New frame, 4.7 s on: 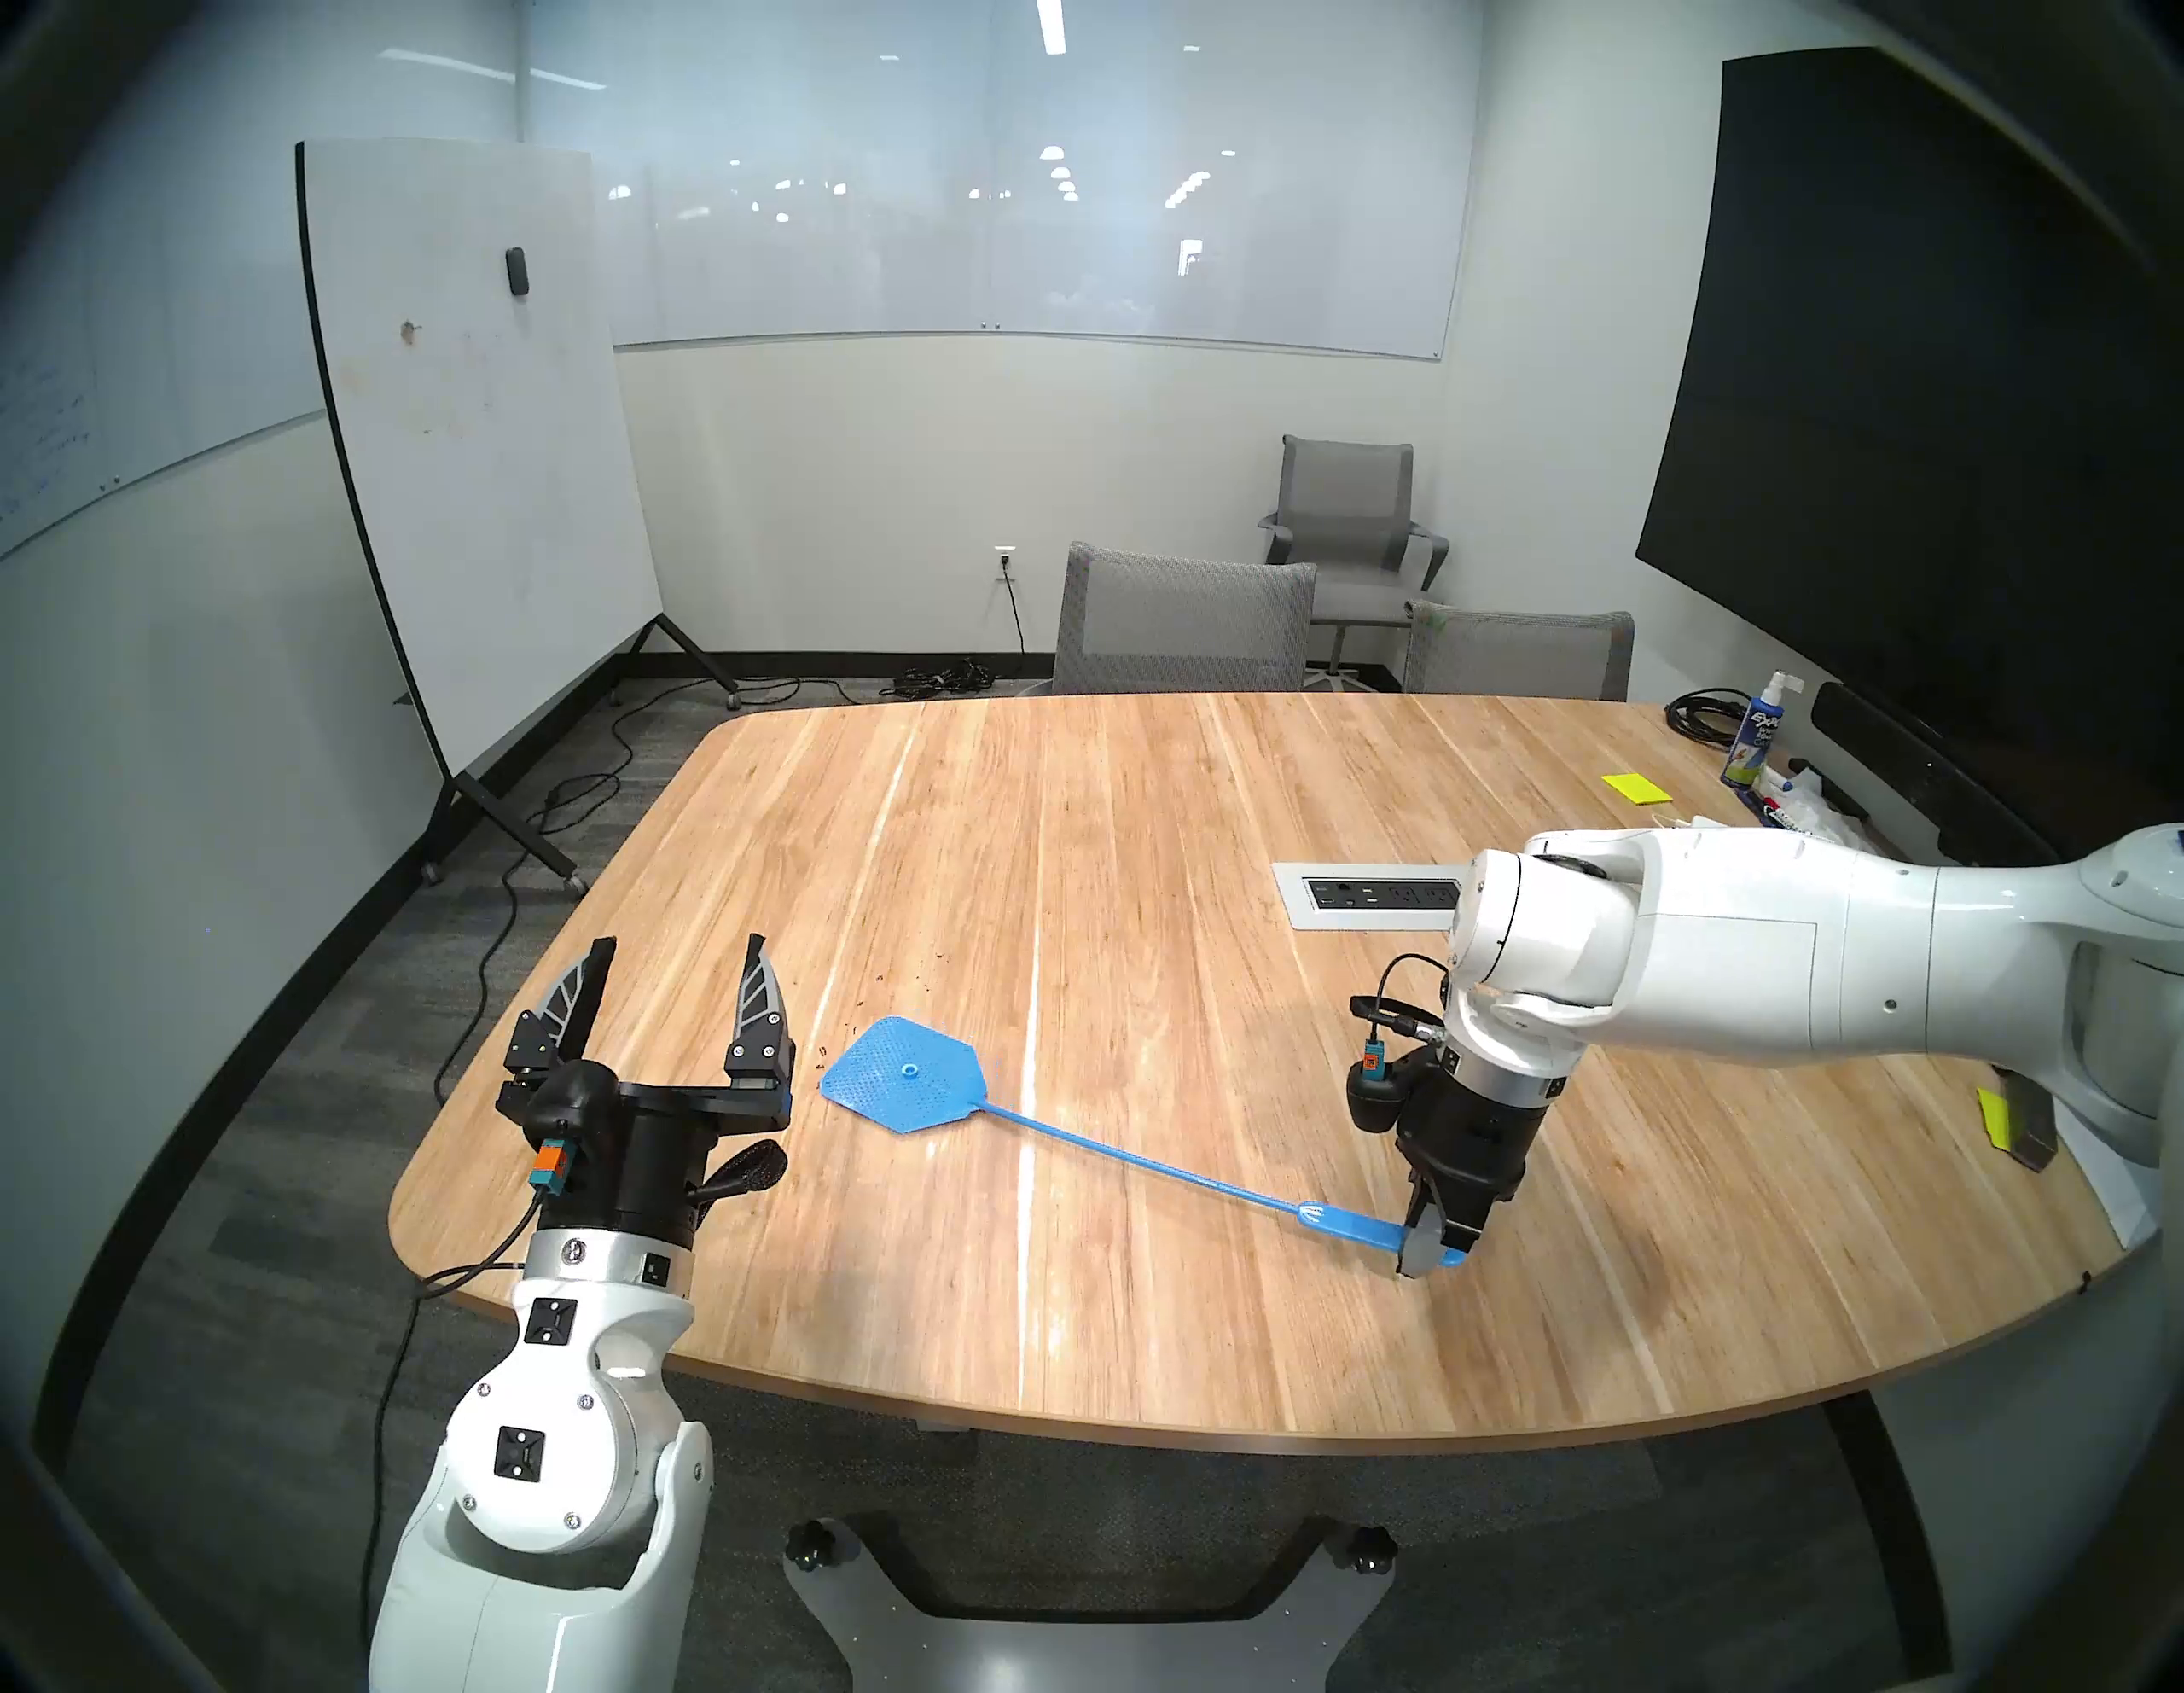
blue fly swatter: [1106, 1150] [1136, 1095] [1166, 1040] [1237, 1004] [1345, 1012] [1384, 1046] [1372, 1082] stops
robot's right gripper: [1410, 1264]/[1409, 1272] [1374, 1200]/[1373, 1208] [1422, 1180]/[1420, 1188] [1518, 1180]/[1516, 1186] [1604, 1207]/[1600, 1212] [1614, 1250]/[1611, 1256] [1614, 1243]/[1599, 1264] [1629, 1208]/[1592, 1262] [1637, 1089]/[1598, 1140] [1596, 1130]/[1564, 1187] [1567, 1092]/[1532, 1152]

